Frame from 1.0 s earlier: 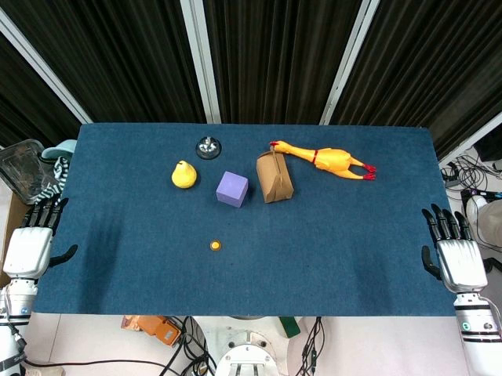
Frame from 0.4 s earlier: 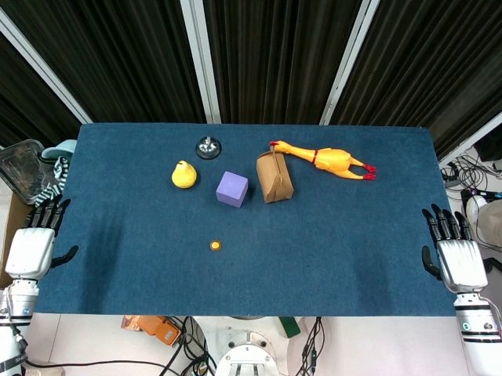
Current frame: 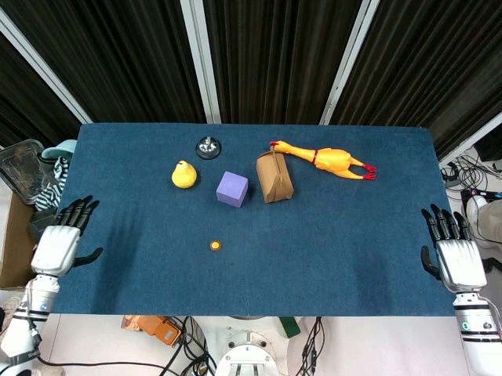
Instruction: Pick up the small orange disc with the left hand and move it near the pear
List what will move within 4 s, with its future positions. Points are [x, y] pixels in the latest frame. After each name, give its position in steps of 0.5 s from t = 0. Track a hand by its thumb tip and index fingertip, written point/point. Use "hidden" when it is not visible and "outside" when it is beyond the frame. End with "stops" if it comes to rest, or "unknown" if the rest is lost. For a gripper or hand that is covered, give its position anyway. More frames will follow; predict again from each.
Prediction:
small orange disc: [215, 245] [215, 245] [215, 245] [215, 245] [215, 245] [215, 245] [213, 243] [201, 233] [182, 212]
left robot hand: [101, 249]/[98, 201] [163, 244]/[172, 201] [191, 255]/[202, 228] [205, 259]/[215, 236] [212, 257]/[222, 237] [213, 255]/[221, 237] [211, 250]/[216, 236] [198, 239]/[203, 226] [178, 218]/[184, 205]

